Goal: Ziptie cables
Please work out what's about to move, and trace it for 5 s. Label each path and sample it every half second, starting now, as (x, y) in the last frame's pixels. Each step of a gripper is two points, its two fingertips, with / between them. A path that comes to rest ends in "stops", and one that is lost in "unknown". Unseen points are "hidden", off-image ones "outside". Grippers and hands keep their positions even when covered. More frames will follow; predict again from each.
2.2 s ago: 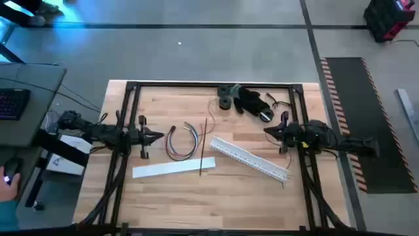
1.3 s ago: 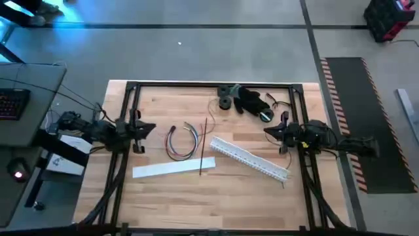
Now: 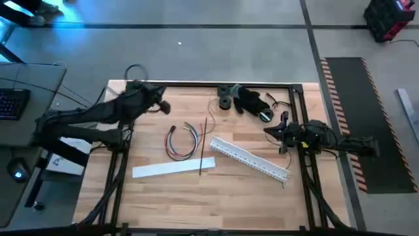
multicolored cable bundle: (181, 142) (181, 142) (181, 142) (181, 142) (181, 142) (180, 139) (181, 131) (182, 123) (184, 114) (182, 119) (179, 127)
left gripper: (165, 87)/(166, 88) (175, 91)/(169, 99) (177, 105)/(169, 111) (178, 123)/(168, 127) (174, 128)/(170, 130) (175, 125)/(172, 127) (180, 110)/(178, 113) (185, 94)/(183, 96) (190, 77)/(189, 79) (191, 105)/(190, 108) (192, 145)/(190, 147)

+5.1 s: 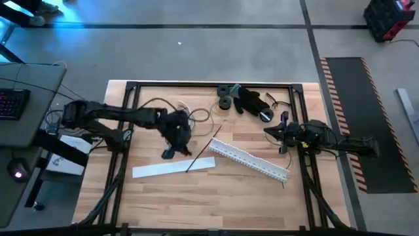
white slotted cable duct: (249, 159) (249, 159) (249, 159) (249, 159) (250, 157) (240, 134) (231, 118) (227, 117) stops
left gripper: (192, 153)/(190, 155) (187, 150)/(181, 153) (181, 147)/(173, 151) (212, 142)/(206, 149) (214, 140)/(211, 145) (206, 125)/(205, 129) (198, 114)/(197, 119) (192, 111)/(190, 120) (185, 146)/(179, 153) (181, 159)/(177, 165) (180, 166)/(177, 169)

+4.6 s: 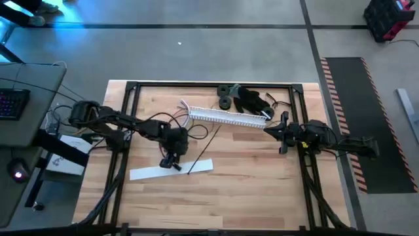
multicolored cable bundle: (175, 134) (175, 134) (177, 133) (187, 127) (197, 121) (211, 133) (219, 143) (223, 147) stops
left gripper: (181, 161)/(176, 167) (180, 167)/(177, 170) (185, 162)/(183, 165) (204, 143)/(202, 146) (222, 124)/(221, 127) (241, 132)/(239, 137) (249, 138)/(246, 145) (224, 147)/(219, 153) (192, 157)/(185, 163) (182, 163)/(176, 169) (178, 163)/(174, 172)

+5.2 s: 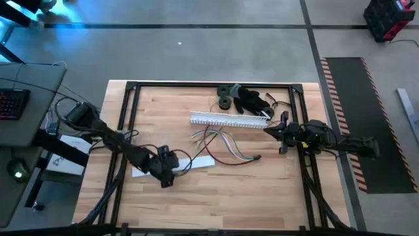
black zip tie: (200, 151) (200, 151) (200, 151) (200, 151) (200, 151) (200, 146) (197, 141) stops
flat white duct cover: (174, 166) (175, 164) (175, 164) (176, 165) (177, 166) (178, 174) (168, 189) (151, 171) (147, 169) (143, 168) (143, 168)
left gripper: (175, 163)/(173, 173) (171, 161)/(174, 170) (171, 161)/(175, 169) (172, 162)/(176, 170) (173, 162)/(177, 170) (173, 170)/(181, 176) (164, 184)/(173, 187) (147, 170)/(157, 173) (149, 161)/(161, 165) (151, 151)/(164, 157) (175, 138)/(187, 139)

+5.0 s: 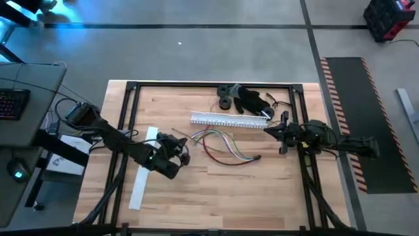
black zip tie: (197, 141) (197, 141) (197, 141) (197, 141) (197, 144) (196, 149) (192, 162) (197, 159) (198, 157) stops
left gripper: (175, 138)/(187, 139) (173, 127)/(181, 132) (178, 130)/(181, 133) (183, 133)/(181, 134) (183, 144)/(182, 145) (185, 155)/(184, 156) (191, 165)/(189, 166) (199, 159)/(197, 160) (202, 154)/(201, 155) (204, 150)/(204, 152) (205, 147)/(206, 149)
right gripper: (263, 129)/(263, 130) (264, 126)/(264, 127) (264, 128)/(264, 129) (263, 130)/(263, 132) (260, 136)/(260, 138) (258, 140)/(258, 142) (257, 137)/(257, 142) (257, 138)/(258, 144) (252, 144)/(254, 149) (246, 150)/(248, 154) (241, 155)/(243, 159)

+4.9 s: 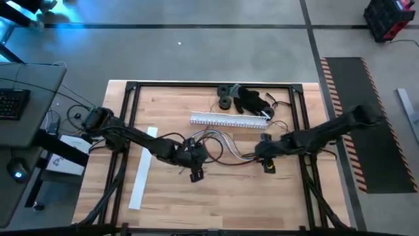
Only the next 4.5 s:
multicolored cable bundle: (223, 147) (220, 142) (220, 134) (219, 132) (216, 138) (213, 140) (212, 140) (217, 139) (222, 137) (223, 137)
black zip tie: (198, 155) (198, 154) (200, 149) (202, 147) (204, 148) (205, 149) (204, 149) (197, 149) (193, 148) (193, 148)
left gripper: (205, 147)/(206, 149) (205, 147)/(207, 148) (213, 139)/(215, 143) (219, 136)/(222, 143) (221, 139)/(224, 148) (221, 140)/(226, 151) (220, 140)/(226, 151) (223, 141)/(229, 151) (234, 136)/(238, 146) (233, 127)/(235, 132)
right gripper: (242, 155)/(244, 159) (236, 156)/(238, 158) (236, 147)/(237, 149) (235, 141)/(236, 143) (232, 142)/(233, 144) (228, 143)/(230, 145) (228, 143)/(230, 145) (235, 138)/(237, 140) (240, 135)/(242, 137) (241, 136)/(243, 138)

